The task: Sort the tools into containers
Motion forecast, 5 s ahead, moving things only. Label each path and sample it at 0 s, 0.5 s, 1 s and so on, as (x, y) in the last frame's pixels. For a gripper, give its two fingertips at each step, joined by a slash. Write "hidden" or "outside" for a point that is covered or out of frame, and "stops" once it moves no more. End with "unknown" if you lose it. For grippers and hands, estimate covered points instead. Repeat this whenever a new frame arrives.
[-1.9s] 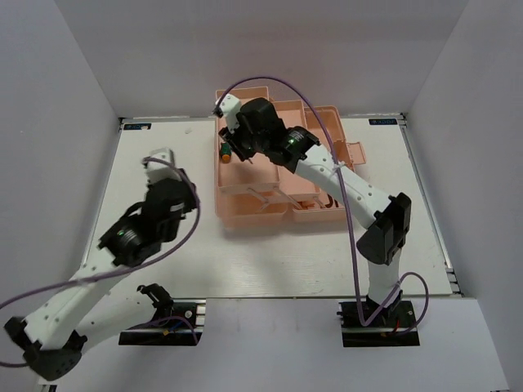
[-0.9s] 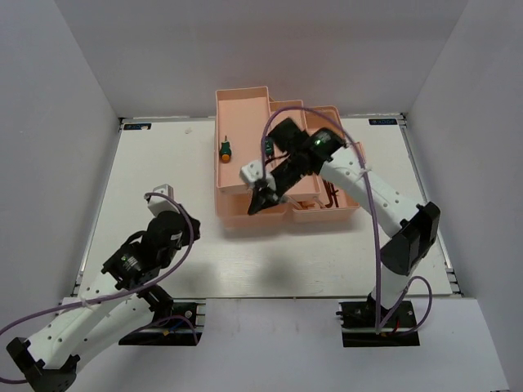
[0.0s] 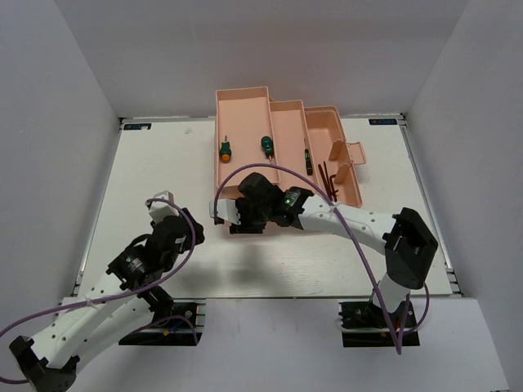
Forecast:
pink plastic toolbox: (284, 163) (284, 163) (282, 163) (284, 163) (286, 164) (289, 165) (292, 164) (297, 163) (300, 163) stops
stubby green screwdriver with orange cap: (225, 150) (225, 150) (226, 147) (235, 143) (239, 148) (242, 151) (246, 152) (246, 157) (252, 162) (257, 163) (257, 163)
stubby green screwdriver: (268, 149) (268, 149) (271, 145) (280, 143) (283, 148) (287, 150) (291, 150) (279, 156) (276, 166) (278, 170) (279, 170)
thin black and green screwdriver: (308, 158) (308, 158) (307, 158) (312, 158) (315, 161) (318, 162) (322, 160) (323, 158) (323, 157) (326, 155) (332, 154)
dark hex keys: (328, 185) (328, 185) (328, 185) (332, 185) (333, 187) (336, 187) (341, 186) (347, 184) (354, 183) (358, 182) (359, 181)
robot's left gripper: (185, 232)/(200, 226) (205, 237)/(205, 237) (221, 249)/(223, 249) (223, 224)/(225, 223) (226, 221)/(229, 219) (230, 226)/(232, 224) (234, 221)/(236, 219) (238, 212)/(240, 210) (229, 221)/(232, 218) (216, 207)/(221, 204) (201, 230)/(209, 222)
robot's right gripper: (243, 227)/(242, 214) (245, 218)/(245, 218) (241, 217)/(241, 217) (241, 214)/(241, 214) (245, 221)/(245, 220) (249, 242)/(250, 216) (252, 243)/(253, 218) (242, 240)/(248, 214) (234, 224)/(239, 201) (251, 242)/(253, 224) (255, 244)/(256, 226)

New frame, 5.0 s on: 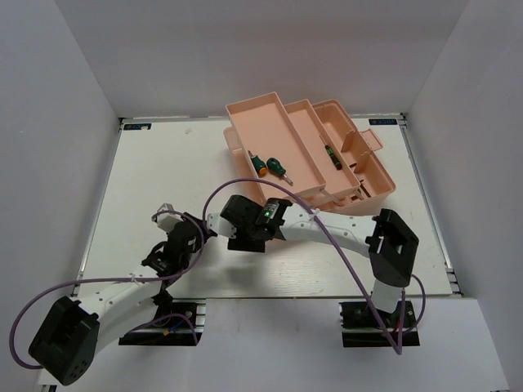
stubby green screwdriver with orange cap: (257, 163) (257, 163) (258, 165) (258, 149) (261, 149) (262, 151) (263, 153) (272, 154) (271, 156) hidden (277, 155)
stubby green screwdriver: (279, 170) (279, 170) (279, 171) (279, 156) (301, 154) (308, 155) (309, 157) (316, 158) (318, 158) (319, 158) (323, 158)
thin black and green screwdriver: (332, 154) (332, 154) (334, 158) (330, 161) (332, 160) (334, 161) (335, 162) (342, 161) stops
dark hex keys: (359, 181) (359, 181) (361, 184) (351, 189) (353, 189) (356, 189) (358, 189) (364, 193) stops
robot's left gripper: (202, 230)/(209, 222) (202, 231)/(210, 223) (209, 234)/(215, 228) (225, 234)/(230, 229) (245, 211)/(246, 206) (250, 205)/(251, 200) (250, 204)/(252, 199) (252, 200)/(253, 195) (253, 197)/(254, 192) stops
robot's right gripper: (254, 244)/(256, 225) (275, 248)/(275, 229) (272, 235)/(272, 234) (245, 219)/(246, 218) (249, 223)/(249, 221) (248, 237)/(253, 211) (251, 237)/(257, 211) (243, 234)/(255, 209) (244, 230)/(251, 202) (249, 149)/(265, 125) (399, 124)/(403, 122)

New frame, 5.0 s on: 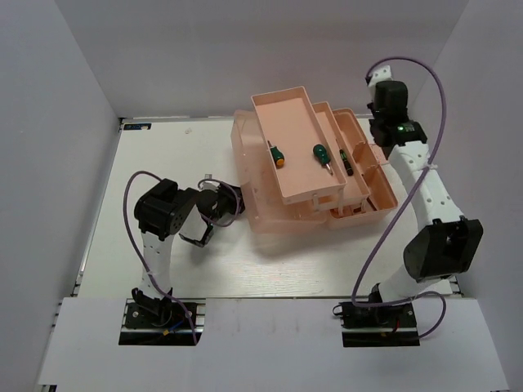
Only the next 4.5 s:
pink plastic toolbox: (308, 163) (311, 159) (317, 153) (322, 150) (335, 159) (337, 160) (333, 158) (327, 160) (323, 160) (318, 162)
stubby green screwdriver with orange cap: (276, 155) (289, 150) (300, 149) (309, 151) (314, 155) (314, 156) (310, 155) (303, 156) (300, 156) (296, 155)
stubby green screwdriver: (323, 158) (335, 155) (346, 158) (353, 162) (357, 168) (357, 169) (353, 166) (345, 167) (342, 168) (335, 170)
robot's left gripper: (255, 195)/(256, 190) (258, 180)/(259, 175) (268, 145)/(269, 142) (288, 136)/(289, 135) (303, 145)/(304, 143) (278, 158)/(284, 158) (279, 196)/(285, 197) (273, 197)/(280, 197) (231, 178)/(256, 183) (204, 195)/(229, 205)
robot's right gripper: (398, 119)/(401, 118) (387, 182)/(388, 182) (369, 185)/(369, 185) (366, 187)/(366, 187) (368, 183)/(371, 184) (378, 173)/(386, 173) (363, 154)/(373, 154) (357, 154)/(368, 153) (369, 171)/(397, 167) (349, 200)/(373, 194)

